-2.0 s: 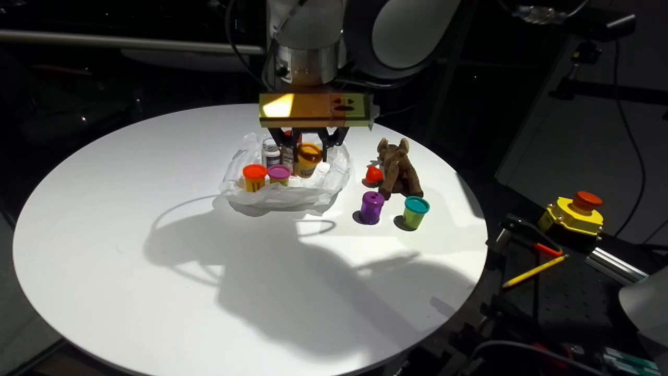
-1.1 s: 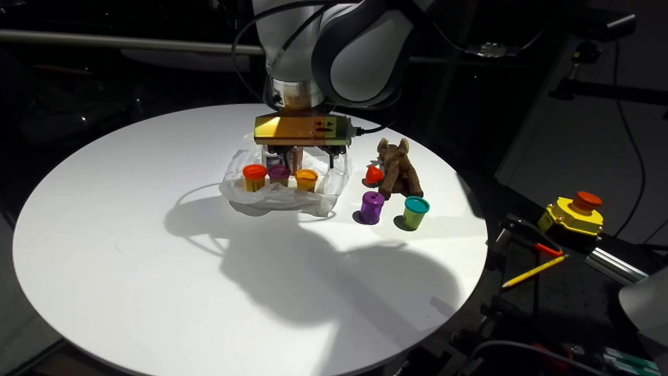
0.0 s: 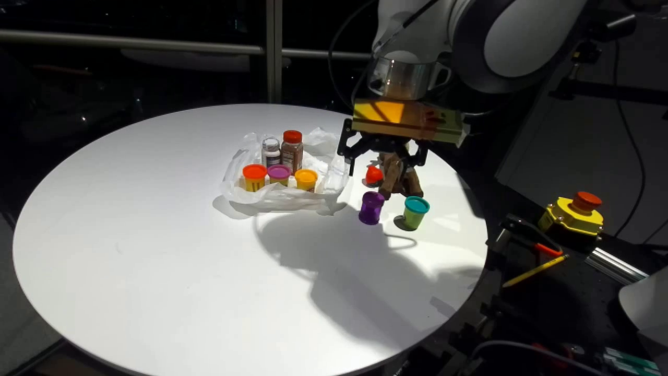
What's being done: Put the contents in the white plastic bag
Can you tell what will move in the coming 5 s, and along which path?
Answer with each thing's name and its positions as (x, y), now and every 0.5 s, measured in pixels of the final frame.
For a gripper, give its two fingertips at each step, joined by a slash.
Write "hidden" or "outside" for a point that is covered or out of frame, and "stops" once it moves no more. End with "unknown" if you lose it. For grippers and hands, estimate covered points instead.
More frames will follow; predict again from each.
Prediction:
purple plastic container: (372, 208) (372, 208) (372, 208) (371, 208) (363, 197) (343, 163) (325, 131) (325, 153) (321, 164) stops
gripper: (397, 179)/(352, 174) (400, 216)/(356, 210) (396, 208)/(354, 201) (387, 202)/(360, 197) (381, 202)/(359, 198) (353, 146)/(330, 137) (337, 128)/(316, 120) (337, 150)/(317, 143) (330, 165)/(313, 157) (334, 169)/(310, 156) (349, 133)/(316, 112)

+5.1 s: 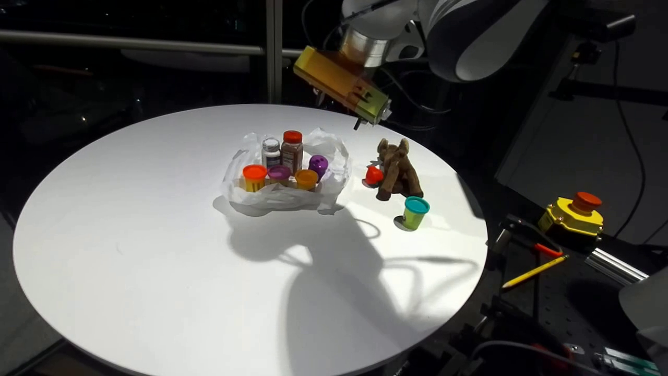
green tub with teal lid: (415, 212) (415, 212) (415, 212) (415, 212) (415, 212) (412, 209) (394, 191) (374, 171) (339, 133) (320, 136) (312, 143)
gripper: (355, 125)/(320, 103) (400, 139)/(355, 127) (451, 165)/(404, 163) (456, 193)/(411, 198) (442, 205)/(399, 211) (437, 203)/(396, 205) (422, 204)/(400, 205) (388, 166)/(364, 166) (350, 124)/(327, 124) (330, 129)/(311, 128) (324, 138)/(304, 136)

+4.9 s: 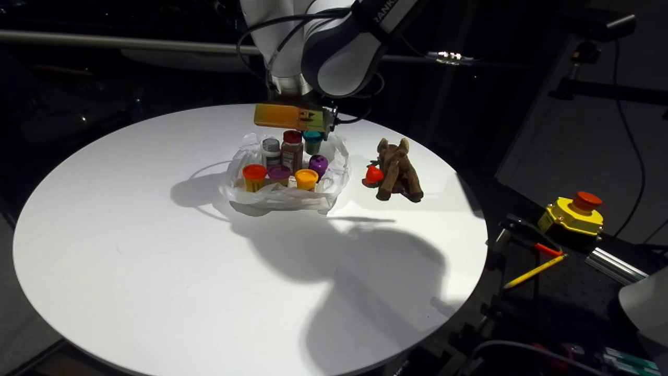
red toy fruit: (374, 174) (374, 174) (374, 174) (374, 174) (374, 174) (374, 174) (374, 174) (374, 174) (374, 175) (365, 151) (353, 117)
gripper: (324, 136)/(306, 135) (329, 140)/(298, 136) (326, 134)/(294, 121) (349, 125)/(312, 107) (356, 126)/(318, 108) (370, 123)/(335, 110) (379, 153)/(349, 142) (389, 165)/(360, 155) (384, 177)/(357, 167) (379, 177)/(364, 170) (366, 129)/(353, 121)

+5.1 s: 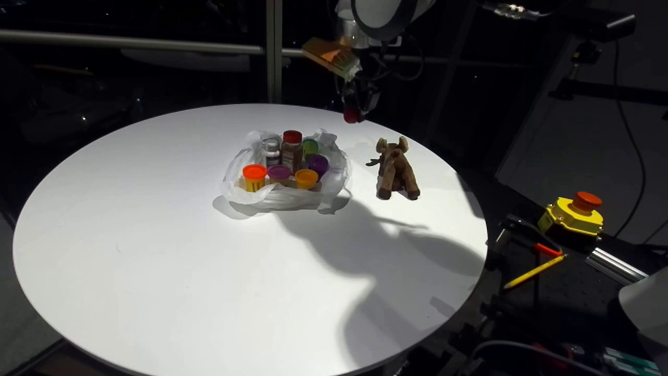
red toy fruit: (352, 113) (317, 107) (290, 128) hidden hidden hidden hidden hidden hidden hidden hidden
gripper: (361, 121)/(349, 113) (323, 117)/(312, 107) (299, 135)/(289, 124) (292, 131)/(277, 113) (322, 101)/(297, 84) (365, 107)/(335, 98) (392, 134)/(361, 131) (420, 116)/(387, 118) (414, 144)/(380, 148) (412, 155)/(379, 160) (409, 164)/(377, 170)

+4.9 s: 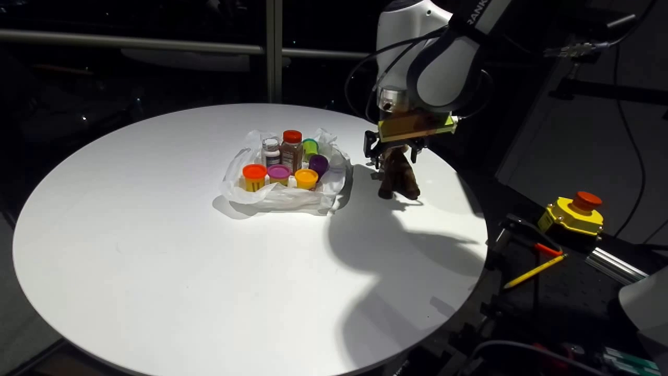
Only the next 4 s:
brown plush animal: (396, 170) (393, 163) (371, 116) (336, 98) (303, 131) (291, 147) stops
gripper: (411, 161)/(378, 167) (401, 160)/(381, 162) (386, 104)/(380, 103) (335, 73)/(329, 73) (307, 117)/(302, 117) (297, 131)/(283, 131) (301, 127)/(264, 126) (305, 84)/(262, 78) (345, 22)/(299, 16)

